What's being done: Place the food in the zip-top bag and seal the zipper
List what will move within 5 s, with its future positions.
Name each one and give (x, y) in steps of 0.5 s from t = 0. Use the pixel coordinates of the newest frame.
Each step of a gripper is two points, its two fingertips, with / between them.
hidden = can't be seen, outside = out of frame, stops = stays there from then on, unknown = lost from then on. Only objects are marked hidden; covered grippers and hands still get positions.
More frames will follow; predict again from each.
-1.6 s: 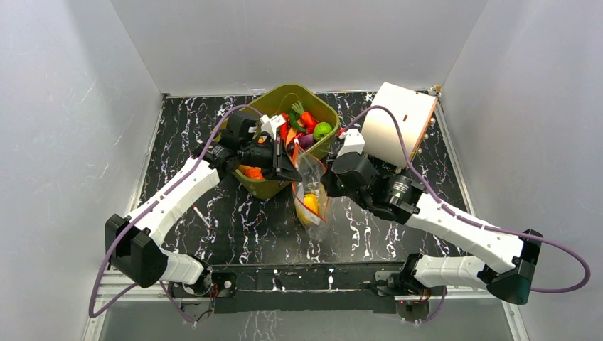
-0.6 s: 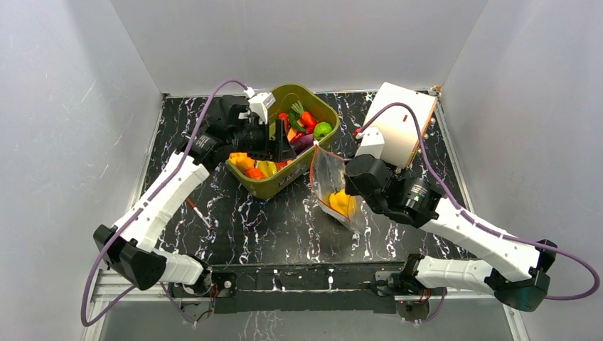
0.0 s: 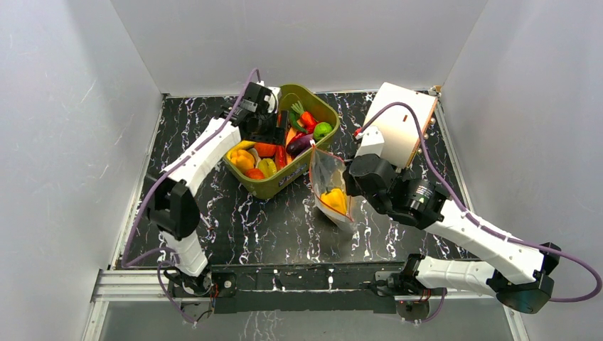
clear zip-top bag with orange zipper: (333, 189) (332, 191) (331, 194) (331, 194) (331, 193) (331, 193) (331, 195) (331, 194) (330, 196) (329, 198) (322, 199)
yellow bell pepper: (334, 202) (333, 204) (333, 206) (332, 206) (332, 205) (331, 206) (331, 207) (331, 207) (330, 209) (330, 210) (323, 210)
orange toy fruit: (267, 148) (267, 148) (267, 148) (267, 148) (267, 148) (267, 148) (267, 148) (267, 146) (266, 137) (271, 135) (285, 153)
robot's left gripper: (266, 140)/(284, 143) (254, 145)/(278, 149) (256, 147)/(277, 151) (261, 146)/(273, 149) (264, 142)/(274, 143) (254, 141)/(278, 145) (257, 145)/(278, 149) (261, 144)/(277, 147) (257, 127)/(275, 129) (269, 136)/(284, 139) (288, 159)/(295, 161)
robot's right gripper: (344, 174)/(344, 174) (342, 178)/(342, 178) (341, 179)/(341, 179) (341, 179)/(341, 179) (342, 178)/(342, 178) (341, 179)/(341, 179) (341, 180)/(341, 180) (341, 180)/(341, 180) (340, 181)/(340, 181) (333, 183)/(333, 183) (325, 180)/(325, 180)

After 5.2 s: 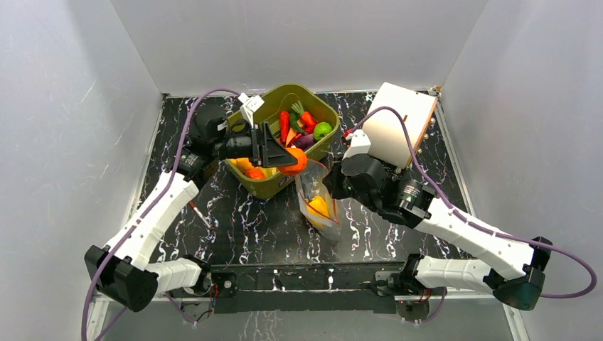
clear zip-top bag with orange zipper: (318, 199) (318, 203) (317, 203) (314, 201) (314, 199) (319, 195) (332, 189) (332, 186) (337, 185) stops
yellow bell pepper: (318, 209) (319, 211) (330, 214) (329, 214) (321, 207) (311, 204) (334, 197) (328, 194) (336, 194) stops
orange toy fruit: (292, 161) (303, 173) (300, 179) (302, 196) (320, 214) (326, 223) (348, 214) (340, 214) (347, 211) stops
robot's left gripper: (290, 159)/(297, 162) (301, 173)/(307, 173) (297, 180)/(306, 180) (296, 179)/(307, 180) (295, 177)/(307, 179) (283, 132)/(301, 138) (279, 126)/(292, 127) (291, 122)/(304, 121) (292, 125)/(304, 123) (292, 127)/(296, 127) (290, 124)/(294, 124)
robot's right gripper: (324, 180)/(324, 180) (320, 181)/(320, 181) (319, 180)/(319, 180) (317, 179)/(317, 179) (317, 180)/(317, 180) (335, 177)/(335, 177) (342, 173)/(342, 173) (345, 172)/(345, 172) (350, 170)/(350, 170) stops

